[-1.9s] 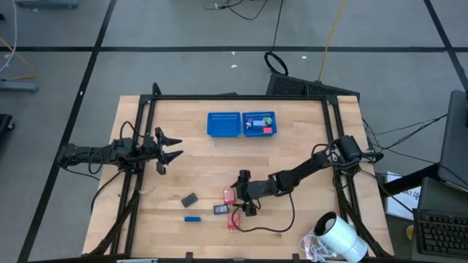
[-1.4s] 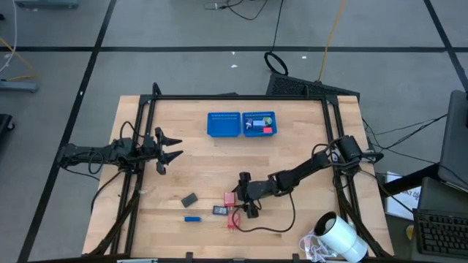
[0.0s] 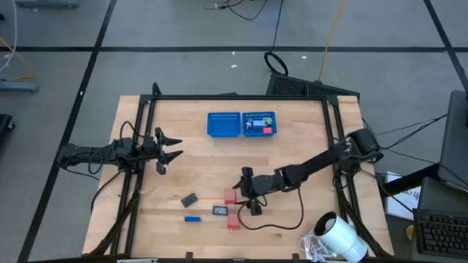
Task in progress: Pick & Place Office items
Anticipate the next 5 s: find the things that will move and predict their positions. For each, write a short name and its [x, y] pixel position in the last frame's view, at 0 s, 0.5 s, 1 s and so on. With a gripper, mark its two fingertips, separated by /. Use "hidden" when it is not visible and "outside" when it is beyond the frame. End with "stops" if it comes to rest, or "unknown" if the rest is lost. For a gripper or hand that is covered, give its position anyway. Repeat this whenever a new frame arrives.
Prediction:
red plug adapter: [230, 197] [245, 190] [260, 183] [266, 181] [266, 179] [266, 162] [274, 142] [275, 142] [274, 145] [274, 143] [272, 138]
robot's right gripper: [234, 202]/[232, 189] [247, 196]/[245, 183] [265, 188]/[263, 176] [271, 186]/[269, 174] [271, 186]/[269, 174] [269, 169]/[271, 158] [273, 150]/[281, 141] [274, 149]/[282, 141] [275, 149]/[282, 141] [273, 151]/[280, 143] [271, 144]/[278, 137]

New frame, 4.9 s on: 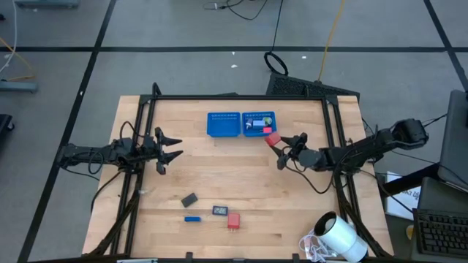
red plug adapter: [273, 139] [268, 134] [264, 129] [260, 123] [259, 123] [258, 124] [255, 128] stops
robot's right gripper: [271, 145]/[279, 138] [268, 138]/[276, 131] [258, 131]/[267, 125] [257, 127]/[266, 122] [256, 127]/[266, 122] [255, 129]/[264, 124] [251, 132]/[260, 125] [249, 131]/[259, 124] [239, 144]/[244, 135] [240, 183]/[238, 171] [253, 220]/[247, 207]

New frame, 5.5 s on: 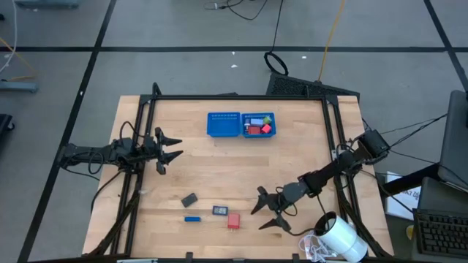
red plug adapter: [233, 221] [233, 221] [233, 221] [233, 220] [234, 219] [234, 208] stops
robot's left gripper: [182, 141]/[183, 151] [182, 141]/[183, 151] [182, 141]/[183, 151] [182, 141]/[183, 151] [182, 141]/[183, 151] [182, 141]/[183, 151] [182, 141]/[183, 151] [180, 140]/[179, 148] [186, 156]/[182, 163] [195, 188]/[194, 198] [187, 201]/[192, 210]
robot's right gripper: [258, 229]/[251, 215] [247, 220]/[245, 204] [237, 228]/[235, 211] [235, 226]/[233, 210] [237, 227]/[235, 212] [238, 211]/[238, 197] [254, 200]/[254, 185] [278, 184]/[276, 169] [287, 178]/[285, 163] stops

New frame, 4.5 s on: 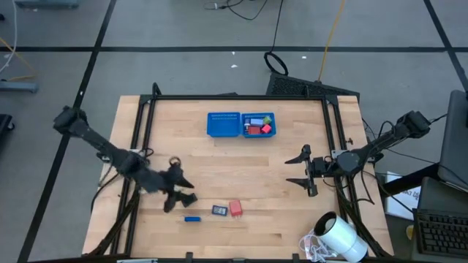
dark grey block: [189, 199] hidden hidden hidden hidden hidden hidden [234, 200] [241, 202] [242, 199] [242, 189]
robot's left gripper: [195, 188]/[194, 198] [187, 201]/[192, 210] [188, 194]/[192, 203] [186, 188]/[191, 197] [190, 189]/[194, 198] [194, 191]/[196, 197] [205, 191]/[208, 198] [235, 196]/[236, 203] [240, 203]/[240, 209] [242, 195]/[242, 202] [241, 185]/[242, 193]
robot's right gripper: [287, 178]/[285, 163] [287, 178]/[285, 163] [287, 178]/[285, 163] [286, 179]/[285, 164] [286, 179]/[285, 164] [286, 179]/[285, 164] [286, 179]/[284, 164] [274, 186]/[273, 171] [251, 200]/[249, 185] [246, 202]/[245, 187] [266, 188]/[265, 173]

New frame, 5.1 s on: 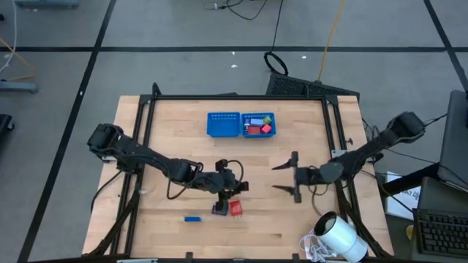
dark grey block: [241, 187] [233, 156] [221, 123] [221, 122] [221, 121] [225, 127] stops
robot's left gripper: [241, 183]/[241, 191] [233, 152]/[233, 160] [221, 123]/[224, 128] [217, 119]/[222, 122] [219, 119]/[224, 123] [221, 119]/[225, 123] [230, 137]/[231, 141] [224, 191]/[222, 196] [199, 233]/[197, 240] [191, 218]/[191, 220] [190, 218]/[190, 222]
robot's right gripper: [271, 185]/[271, 170] [288, 178]/[286, 163] stops

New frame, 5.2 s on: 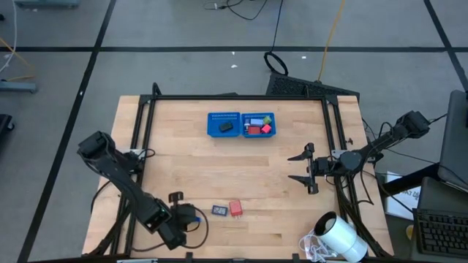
robot's left gripper: [190, 216]/[191, 223] [190, 213]/[191, 225] [190, 212]/[191, 224] [189, 211]/[190, 222] [189, 211]/[190, 222] [189, 211]/[190, 222] [190, 212]/[191, 224] [190, 215]/[191, 220] [190, 218]/[190, 222] [191, 217]/[191, 221] [198, 222]/[198, 226]

